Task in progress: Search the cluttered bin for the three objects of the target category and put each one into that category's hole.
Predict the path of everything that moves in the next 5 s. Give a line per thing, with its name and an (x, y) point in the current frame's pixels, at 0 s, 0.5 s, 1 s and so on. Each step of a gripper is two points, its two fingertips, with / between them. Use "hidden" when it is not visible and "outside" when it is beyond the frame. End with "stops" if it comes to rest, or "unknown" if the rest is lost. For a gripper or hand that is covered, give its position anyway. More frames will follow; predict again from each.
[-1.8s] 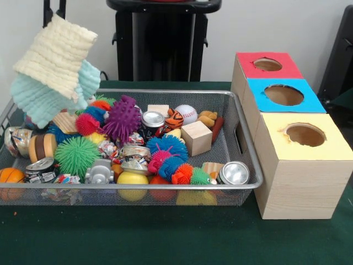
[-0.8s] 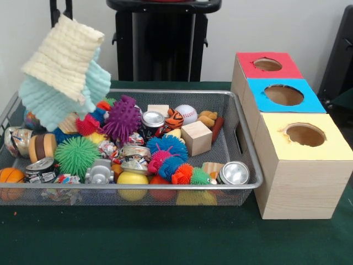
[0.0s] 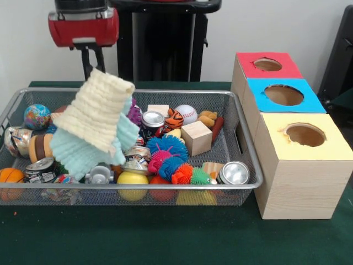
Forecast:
cream cloth: (97, 109) (109, 126) (138, 113) (178, 102) (192, 94) (197, 90) (196, 114) (195, 137) stops
light blue cloth: (93, 141) (97, 150) (121, 144) (164, 140) (176, 134) (182, 129) (191, 133) (199, 138) stops
gripper: (93, 85)/(92, 85) (110, 105)/(110, 105) (138, 94)/(138, 94) (174, 84)/(173, 84) (188, 74)/(188, 75) (194, 70)/(193, 71) (195, 73)/(192, 74) (195, 72)/(174, 81) (155, 80)/(132, 85) (97, 83)/(71, 86) (62, 95)/(35, 96)

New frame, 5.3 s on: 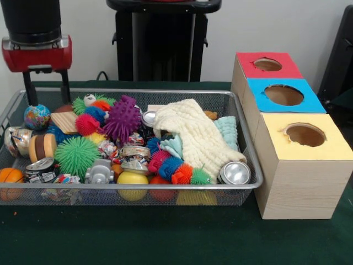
cream cloth: (195, 136) (195, 136) (195, 136) (195, 136) (195, 136) (195, 136) (195, 136) (195, 136) (196, 136) (199, 134) (202, 133)
multicoloured spiky caterpillar: (96, 114) (96, 114) (96, 114) (97, 114) (98, 114) (102, 113) (100, 114) (100, 114) (103, 117) (124, 111) (134, 113)
purple spiky toy: (122, 119) (122, 119) (122, 119) (123, 119) (124, 119) (127, 119) (126, 119) (126, 119) (130, 119) (143, 116) (149, 116)
yellow tennis ball: (95, 142) (95, 142) (95, 142) (96, 142) (98, 142) (100, 141) (100, 141) (100, 141) (107, 143) (128, 135) (140, 135)
green spiky ball: (77, 157) (77, 157) (77, 157) (77, 157) (78, 157) (78, 157) (78, 157) (78, 158) (82, 164) (85, 165) (74, 162)
blue spiky ball: (63, 134) (63, 134) (63, 134) (64, 135) (65, 135) (69, 136) (68, 135) (67, 136) (65, 146) (72, 147) (75, 144)
silver toy robot: (100, 173) (100, 173) (100, 173) (100, 173) (100, 173) (100, 173) (100, 173) (100, 173) (102, 173) (111, 173) (113, 173)
striped wooden block: (66, 122) (66, 122) (66, 122) (67, 123) (69, 125) (74, 124) (73, 124) (72, 124) (76, 134) (76, 132) (62, 129)
toy hamburger: (43, 148) (43, 148) (43, 148) (43, 148) (43, 148) (43, 148) (43, 148) (42, 149) (34, 157) (38, 152) (44, 142)
crushed black can: (41, 171) (41, 171) (41, 171) (41, 171) (41, 171) (41, 171) (41, 171) (41, 171) (39, 173) (36, 172) (30, 163)
crushed silver can: (135, 160) (135, 160) (135, 160) (135, 160) (135, 160) (136, 160) (136, 160) (136, 160) (139, 160) (145, 161) (147, 162)
crushed silver can: (19, 142) (19, 142) (19, 142) (19, 142) (19, 142) (19, 142) (19, 142) (20, 142) (22, 140) (21, 139) (23, 134)
green spiky toy with eyes: (88, 106) (88, 106) (88, 106) (89, 106) (90, 106) (93, 105) (93, 105) (93, 105) (95, 107) hidden (80, 114)
gripper: (59, 104)/(34, 106) (59, 107)/(37, 110) (41, 106)/(20, 109) (42, 120)/(23, 123) (57, 134)/(39, 137) (78, 132)/(60, 136) (79, 134)/(62, 138) (79, 136)/(61, 139) (86, 149)/(67, 152) (109, 164)/(88, 168) (120, 165)/(99, 169)

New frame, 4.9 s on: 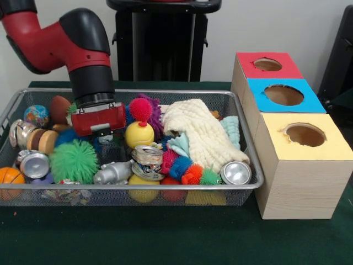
multicoloured spiky caterpillar: (134, 113) (136, 113) (120, 120) (101, 134) (99, 136) (96, 133) (91, 131) (87, 130) (88, 132) (94, 132) (97, 134)
purple spiky toy: (148, 116) (149, 116) (141, 113) (125, 121) (114, 119) (107, 115) (103, 113) (103, 113) (105, 113) (106, 108) (109, 110)
yellow tennis ball: (140, 135) (141, 135) (140, 122) (132, 108) (127, 107) (134, 100) (167, 97) (164, 97) stops
silver toy robot: (114, 173) (112, 170) (107, 161) (104, 168) stops
striped wooden block: (62, 130) (61, 126) (59, 129) (56, 133) (56, 133) (55, 133) (51, 132) (47, 132) stops
toy hamburger: (43, 142) (48, 140) (45, 144) (42, 146) (42, 146) (42, 146) (41, 148) (39, 152) stops
crushed black can: (33, 164) (17, 161) (16, 161) (15, 161) (15, 161) (15, 161) (14, 161) stops
gripper: (119, 165)/(99, 169) (122, 164)/(101, 168) (130, 144)/(109, 149) (141, 117)/(122, 122) (138, 122)/(120, 127) (109, 121)/(91, 124) (85, 127)/(67, 129) (77, 133)/(58, 134) (83, 135)/(64, 137) (90, 119)/(71, 122) (101, 119)/(82, 122)

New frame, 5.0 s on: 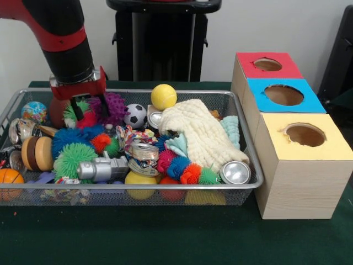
multicoloured spiky caterpillar: (97, 134) (102, 139) (104, 140) (105, 137) (106, 135) (104, 136) (102, 140) (103, 141) stops
purple spiky toy: (109, 110) (110, 114) (111, 115) (111, 112) (113, 107) (111, 109) (108, 114) (110, 115) (109, 114) (109, 114) (111, 120)
striped wooden block: (48, 133) (49, 133) (49, 133) (50, 134) (52, 138) stops
crushed silver can: (24, 132) (24, 132) (24, 132) (25, 132) (31, 131) stops
gripper: (101, 119)/(82, 122) (108, 138)/(90, 141) (111, 143)/(93, 147) (111, 128)/(93, 133) (119, 108)/(102, 113) (118, 109)/(100, 114) (99, 134)/(81, 137) (103, 140)/(85, 143) (114, 132)/(96, 137) (112, 126)/(94, 131) (120, 138)/(102, 143)

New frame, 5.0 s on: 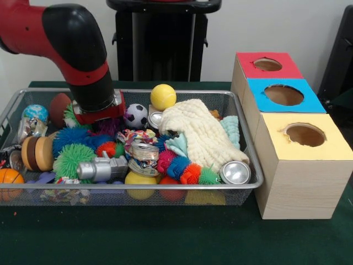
multicoloured spiky caterpillar: (103, 144) (104, 144) (104, 144) (104, 144) (104, 144) (108, 142) (109, 142) (106, 134) (74, 107) (58, 101) (57, 113)
purple spiky toy: (111, 120) (111, 120) (110, 121) (110, 121) (110, 119) (110, 118) (110, 118) (108, 110) (108, 113) stops
gripper: (120, 136)/(102, 141) (118, 142)/(100, 146) (114, 145)/(96, 148) (115, 143)/(97, 147) (120, 139)/(104, 141) (114, 140)/(114, 140) (115, 142)/(115, 142) (104, 119)/(104, 119) (61, 76)/(61, 76) (43, 72)/(43, 72) (44, 88)/(44, 88)

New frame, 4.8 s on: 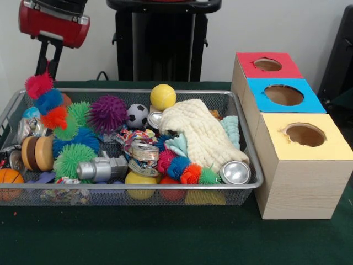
multicoloured spiky caterpillar: (52, 109) (63, 120) (80, 134) (101, 137) (103, 136) (103, 136) (103, 136) (102, 136) (102, 136) (102, 136) (106, 136)
purple spiky toy: (108, 114) (108, 114) (108, 114) (109, 113) (109, 113) (109, 113) (109, 113) (106, 113) (103, 113) (100, 112) (98, 110)
green spiky toy with eyes: (78, 115) (78, 115) (78, 115) (78, 115) (78, 115) (78, 115) (78, 115) (77, 115) (75, 115) (72, 116) (71, 118)
small soccer ball: (137, 116) (137, 116) (137, 116) (137, 116) (137, 116) (137, 116) (137, 116) (134, 117) (132, 117) stops
gripper: (42, 82)/(42, 82) (53, 96)/(50, 96) (64, 101)/(40, 97) (61, 101)/(37, 96) (68, 102)/(44, 100) (90, 105)/(68, 105) (122, 105)/(102, 107) (146, 106)/(128, 110) (137, 109)/(120, 112) (130, 106)/(113, 109) (117, 98)/(100, 100)

